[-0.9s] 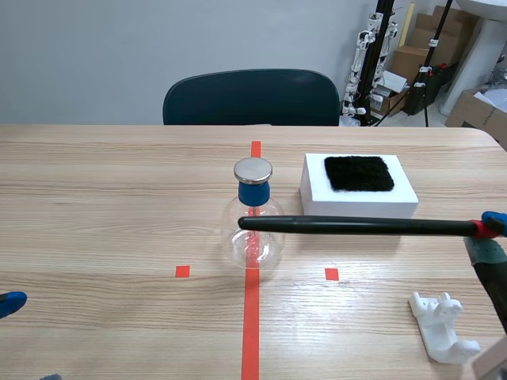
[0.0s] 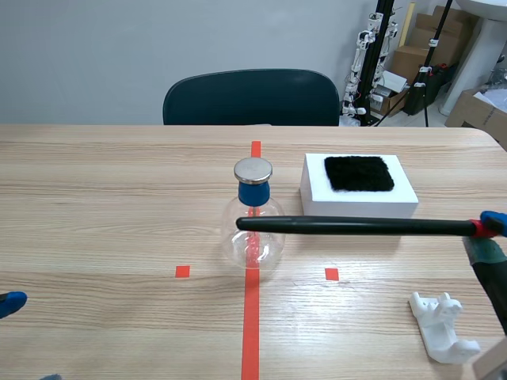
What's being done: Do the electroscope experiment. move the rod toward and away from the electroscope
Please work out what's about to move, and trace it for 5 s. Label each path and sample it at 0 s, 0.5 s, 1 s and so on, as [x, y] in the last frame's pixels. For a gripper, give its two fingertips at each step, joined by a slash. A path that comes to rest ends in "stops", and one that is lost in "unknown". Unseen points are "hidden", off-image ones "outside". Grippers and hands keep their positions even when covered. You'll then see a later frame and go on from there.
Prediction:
black rod with red band: [372, 226] [380, 83] [377, 75] [377, 95] [379, 118] [381, 109] [385, 94] [366, 168] [347, 219] stops
robot's right gripper: [477, 234]/[487, 222] [505, 109]/outside [492, 20]/[505, 3] [422, 93]/[424, 83] [408, 113]/[409, 105] [415, 120]/[417, 111] [505, 74]/outside [502, 205]/outside [475, 245]/[488, 231] stops

